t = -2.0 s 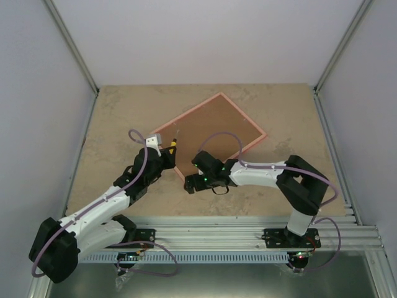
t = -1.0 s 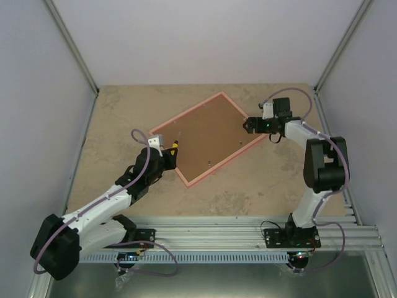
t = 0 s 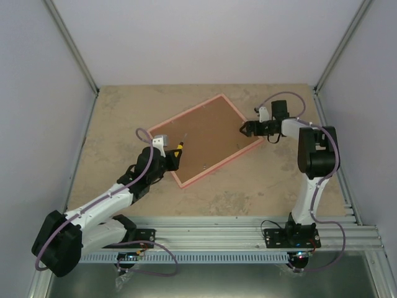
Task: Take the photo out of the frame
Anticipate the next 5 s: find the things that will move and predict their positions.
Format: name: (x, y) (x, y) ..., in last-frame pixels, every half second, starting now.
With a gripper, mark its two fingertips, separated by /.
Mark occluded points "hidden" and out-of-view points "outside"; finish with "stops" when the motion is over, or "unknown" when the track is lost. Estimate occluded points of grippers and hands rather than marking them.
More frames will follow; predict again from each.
pink picture frame with brown backing: (204, 138) (187, 146) (181, 149) (178, 150) (178, 150) (178, 151) (178, 153) stops
yellow and black screwdriver: (180, 148) (184, 150) (187, 152) (194, 153) (202, 153) (207, 155) (211, 157) (214, 158) (214, 158) (213, 157) (208, 157)
robot's left gripper: (177, 151)/(180, 151) (181, 154)/(184, 153) (184, 156)/(187, 155) (191, 156)/(194, 156) (199, 156)/(202, 157) (206, 159)/(209, 159) (211, 161)/(214, 161) (211, 161)/(214, 161) (211, 161)/(215, 161) (210, 160)/(214, 160) (205, 159)/(208, 159)
robot's right gripper: (240, 130)/(254, 130) (226, 152)/(241, 149) (221, 167)/(236, 163) (222, 165)/(236, 161) (223, 161)/(232, 159) (225, 161)/(230, 160) stops

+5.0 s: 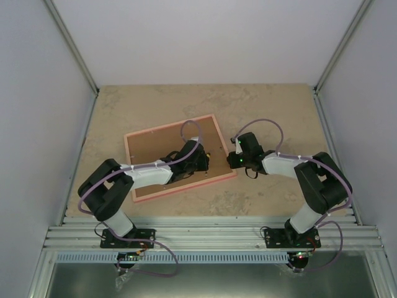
pink picture frame with brown backing: (177, 156) (177, 156) (177, 156) (178, 156) (184, 154) (202, 148) (215, 144) (209, 149) (192, 150) (185, 148) (185, 148)
yellow and black screwdriver: (207, 156) (215, 155) (215, 155) (213, 155) (207, 154) (194, 152) (183, 151) stops
robot's left gripper: (204, 159)/(208, 159) (212, 158)/(215, 158) (213, 158)/(216, 158) (210, 158)/(213, 158) (204, 157)/(208, 157) (189, 156)/(192, 156) (180, 154)/(183, 153) (177, 154)/(181, 154) (176, 154)/(180, 154) (175, 154)/(178, 153) (178, 156)/(181, 155)
robot's right gripper: (228, 159)/(230, 159) (228, 159)/(230, 159) (228, 159)/(230, 159) (228, 159)/(231, 158) (233, 159)/(236, 158) (252, 162)/(255, 162) (254, 166)/(261, 168) (236, 180)/(248, 181) (205, 194)/(217, 191) (202, 176)/(216, 171) (221, 133)/(234, 129)

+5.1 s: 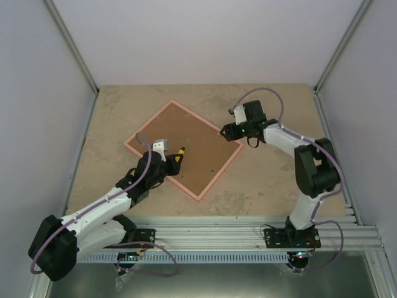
pink picture frame with brown backing: (185, 148) (185, 148) (188, 148) (193, 153) (187, 160) (183, 160) (182, 158) stops
yellow and black screwdriver: (181, 152) (182, 154) (184, 156) (189, 158) (197, 164) (201, 167) (203, 169) (207, 169) (209, 172) (210, 171) (206, 168)
robot's left gripper: (178, 156)/(182, 156) (179, 158)/(182, 158) (181, 159)/(184, 159) (186, 161)/(189, 161) (196, 166)/(199, 166) (197, 170)/(200, 170) (200, 173)/(203, 173) (204, 172)/(207, 172) (206, 175)/(210, 175) (207, 174)/(211, 174) (204, 171)/(207, 171)
robot's right gripper: (221, 133)/(233, 128) (222, 135)/(230, 131) (228, 141)/(231, 140) (237, 160)/(240, 159) (229, 173)/(232, 173) (222, 172)/(225, 172) (219, 167)/(226, 166) (221, 172)/(227, 170) (222, 170)/(225, 169) stops

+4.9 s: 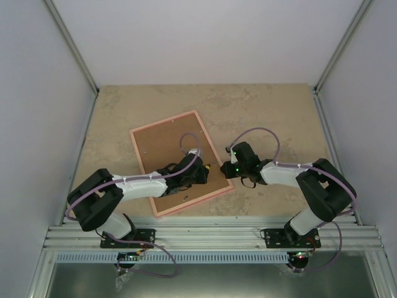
pink picture frame with brown backing: (180, 161) (180, 161) (180, 161) (180, 161) (186, 162) (193, 166) (194, 168) (194, 168) (194, 168) (196, 172) (197, 173)
yellow and black screwdriver: (207, 168) (203, 167) (202, 164) (201, 161) (193, 156) (188, 157) (188, 156) (190, 152) (198, 150) (206, 151) (209, 151)
robot's left gripper: (204, 171)/(208, 171) (201, 170)/(205, 170) (200, 167)/(203, 166) (199, 164)/(203, 163) (190, 160)/(193, 159) (186, 162)/(189, 161) (186, 159)/(189, 159) (187, 155)/(190, 154) (196, 154)/(199, 154) (204, 156)/(207, 156) (207, 155)/(210, 155)
robot's right gripper: (221, 169)/(224, 169) (221, 169)/(224, 169) (221, 169)/(224, 169) (222, 170)/(225, 170) (228, 173)/(231, 173) (234, 180)/(241, 179) (230, 151)/(239, 150) (225, 149)/(234, 147) (222, 151)/(229, 149) (223, 150)/(225, 149) (223, 150)/(225, 149)

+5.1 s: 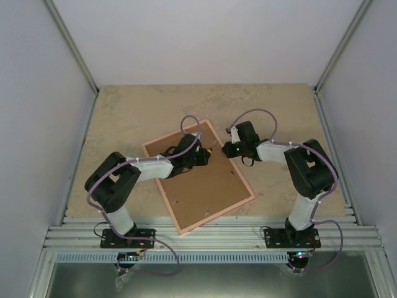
pink picture frame with brown backing: (197, 173) (197, 173) (196, 173) (196, 173) (196, 173) (199, 172) (206, 168) (215, 161) (206, 159) (197, 159) (190, 156)
yellow and black screwdriver: (209, 151) (210, 150) (212, 151) (211, 148) (206, 147) (197, 147) (189, 147) (185, 150) stops
robot's left gripper: (206, 155)/(209, 154) (207, 154)/(211, 154) (209, 155)/(212, 155) (209, 152)/(212, 151) (204, 150)/(207, 150) (197, 151)/(200, 150) (183, 154)/(186, 153) stops
robot's right gripper: (223, 150)/(225, 149) (223, 150)/(226, 149) (223, 149)/(226, 149) (223, 149)/(226, 149) (223, 149)/(226, 149) (226, 151)/(229, 150) (246, 152)/(249, 152) (245, 160)/(254, 162) (242, 179)/(255, 180) (215, 193)/(229, 190) (201, 186)/(214, 182)

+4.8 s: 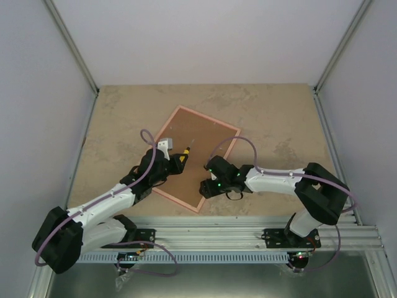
pink picture frame with brown backing: (191, 156) (189, 156) (189, 156) (186, 158) (178, 167) (174, 171) (174, 171) (180, 163) (185, 155) stops
yellow and black screwdriver: (186, 152) (186, 153) (189, 155) (190, 154) (191, 154) (192, 157) (194, 159) (200, 156) (208, 154) (219, 156) (221, 157)
robot's left gripper: (184, 156)/(187, 156) (184, 157)/(187, 157) (186, 158)/(189, 158) (187, 157)/(190, 157) (188, 158)/(192, 157) (190, 160)/(193, 160) (191, 162)/(194, 162) (194, 161)/(197, 161) (206, 158)/(209, 157) (217, 159)/(220, 159) (218, 160)/(221, 160)
robot's right gripper: (200, 192)/(213, 187) (223, 148)/(237, 146) (228, 127)/(241, 125) (223, 130)/(235, 128) (223, 152)/(234, 149) (222, 164)/(233, 159) (218, 158)/(227, 154) (225, 153)/(228, 152) (235, 153)/(238, 152) stops

